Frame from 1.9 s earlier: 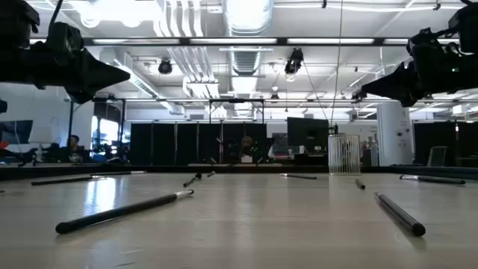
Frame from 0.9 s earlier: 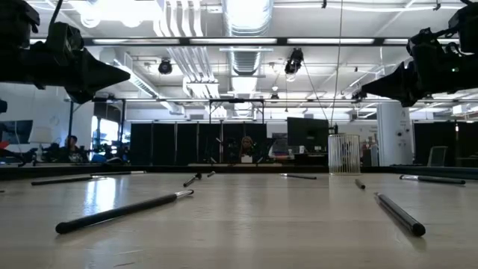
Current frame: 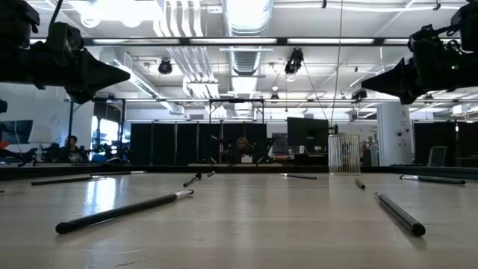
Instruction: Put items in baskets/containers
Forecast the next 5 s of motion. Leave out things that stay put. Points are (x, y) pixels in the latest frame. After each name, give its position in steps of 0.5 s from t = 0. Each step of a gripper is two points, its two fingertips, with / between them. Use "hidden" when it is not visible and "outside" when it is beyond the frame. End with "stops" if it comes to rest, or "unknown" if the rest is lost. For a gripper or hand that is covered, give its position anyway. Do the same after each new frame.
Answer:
black makeup brush with silver ferrule: (432, 179) (432, 179) (432, 179) (432, 179) (432, 179) (433, 179) (412, 166) (355, 129) (330, 105) (344, 125) (339, 144)
robot's right gripper: (362, 85)/(362, 85) (369, 29)/(369, 30) (361, 106)/(361, 106) (401, 154)/(404, 154) (395, 173)/(405, 173) (400, 180)/(406, 180) (394, 173)/(394, 173) (321, 110)/(321, 110) (335, 72)/(335, 72) (343, 106)/(343, 106) (335, 127)/(335, 127)

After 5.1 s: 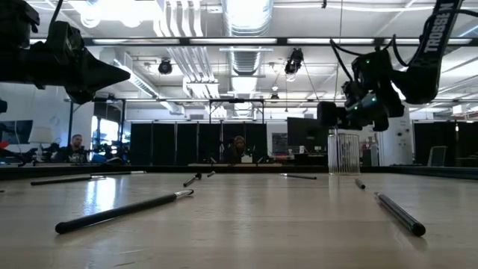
slim black makeup brush with silver ferrule: (69, 180) (69, 180) (69, 180) (69, 180) (69, 180) (66, 179) (62, 177) (109, 147) (165, 113) (208, 88) (246, 69)
robot's left gripper: (129, 83)/(129, 83) (130, 79)/(130, 79) (137, 77)/(137, 77) (119, 122)/(120, 122) (99, 158)/(107, 159) (94, 173)/(100, 175) (88, 183)/(88, 183) (120, 142)/(120, 142) (176, 90)/(176, 90) (215, 59)/(215, 59) (253, 41)/(253, 41)
robot's right gripper: (334, 127)/(334, 127) (335, 125)/(342, 125) (324, 109)/(324, 109) (319, 107)/(319, 107) (319, 112)/(320, 112) (320, 111)/(320, 111) (320, 111)/(320, 111) (320, 111)/(320, 111) (310, 106)/(310, 106) (298, 70)/(298, 70) (296, 49)/(296, 57)

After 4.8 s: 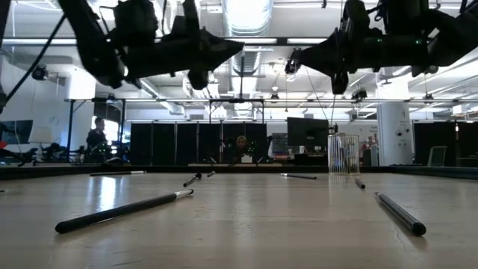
slim black makeup brush with silver ferrule: (242, 71) (253, 67) (257, 65) (245, 115) (205, 170) (180, 183) (176, 183) (171, 182) (170, 182) (151, 179) (135, 179)
black makeup brush with fluffy head: (193, 179) (193, 179) (193, 179) (193, 179) (192, 179) (191, 179) (190, 179) (188, 179) (190, 179) (184, 177) (204, 137)
robot's left gripper: (244, 45)/(244, 45) (255, 38)/(255, 38) (254, 36)/(254, 36) (254, 37)/(254, 37) (239, 66)/(239, 62) (207, 152)/(210, 148) (185, 161)/(191, 159) (185, 169)/(191, 168) (183, 177)/(190, 176) (178, 182)/(178, 182) (178, 155)/(179, 155)
robot's right gripper: (297, 55)/(297, 60) (274, 51)/(274, 62) (254, 43)/(254, 54) (251, 50)/(251, 52) (267, 67)/(267, 67) (274, 106)/(274, 107) stops

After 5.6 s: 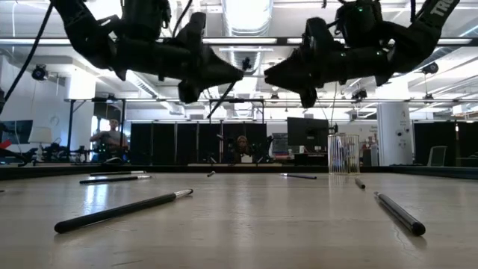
slim black makeup brush with silver ferrule: (116, 179) (111, 179) stops
black makeup brush with fluffy head: (229, 88) (240, 61) (242, 40) (244, 34) (244, 34) (245, 34) (250, 61) (314, 86) (339, 118) (345, 137) (343, 146)
robot's left gripper: (241, 75)/(241, 75) (250, 45)/(250, 45) (253, 22)/(253, 22) (255, 16)/(254, 15) (254, 18)/(254, 17) (251, 35)/(249, 26) (218, 53)/(217, 45) (201, 75)/(201, 68) (201, 77)/(201, 70) (200, 84)/(201, 78) (198, 94)/(200, 87)
robot's right gripper: (264, 73)/(264, 79) (260, 40)/(258, 55) outside/(260, 8) outside/(250, 4) (253, 1)/(252, 2) (253, 2)/(253, 3) (251, 32)/(250, 33) (311, 71)/(311, 71) (335, 108)/(336, 108) (339, 123)/(340, 123) (339, 117)/(345, 119)

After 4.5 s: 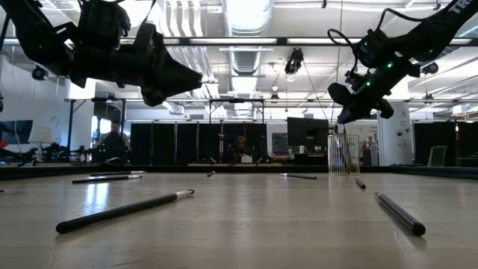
black makeup brush with fluffy head: (345, 137) (343, 146) (343, 148) (344, 148) (344, 148) (345, 144) (345, 145) (343, 148) stops
robot's left gripper: (200, 84)/(201, 78) (198, 94)/(200, 87) (195, 111)/(197, 108) (189, 120)/(190, 118) (188, 121)/(190, 118) (188, 121)/(190, 118) (188, 121)/(190, 118) (182, 129)/(185, 126) (180, 131)/(183, 128) (177, 135)/(179, 133) (131, 155)/(139, 153)
robot's right gripper: (339, 123)/(340, 123) (339, 117)/(345, 119) (341, 114)/(341, 114) (341, 118)/(342, 118) (337, 130)/(343, 127) (335, 125)/(336, 124) (338, 104)/(338, 104) (333, 124)/(333, 124) (336, 113)/(342, 114) (335, 100)/(336, 101) (325, 86)/(325, 86)

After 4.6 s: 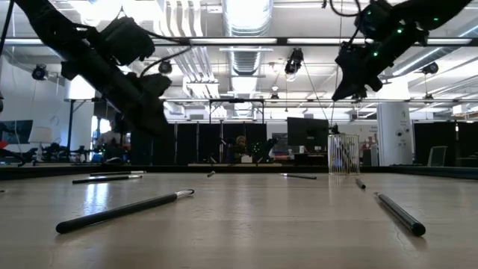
slim black makeup brush with silver ferrule: (108, 179) (108, 179) (108, 179) (120, 165) (171, 127) (232, 88) (257, 70) (254, 68) (274, 79) (316, 108) (341, 137)
robot's left gripper: (169, 141)/(171, 139) (128, 161)/(137, 160) (132, 176)/(140, 177) (139, 166)/(139, 166) (204, 92)/(204, 92) (244, 53)/(244, 53) (263, 36)/(263, 36) (263, 36)/(263, 36) (257, 43)/(257, 42) (234, 74)/(235, 71) (228, 86)/(229, 84)
robot's right gripper: (333, 99)/(333, 99) (324, 83)/(324, 83) (324, 85)/(324, 85) (324, 87)/(324, 87) (323, 94)/(323, 94) (295, 70)/(295, 73) (270, 45)/(269, 57) (257, 48)/(257, 52) (267, 53)/(267, 53) (327, 87)/(327, 87) (339, 119)/(340, 120)

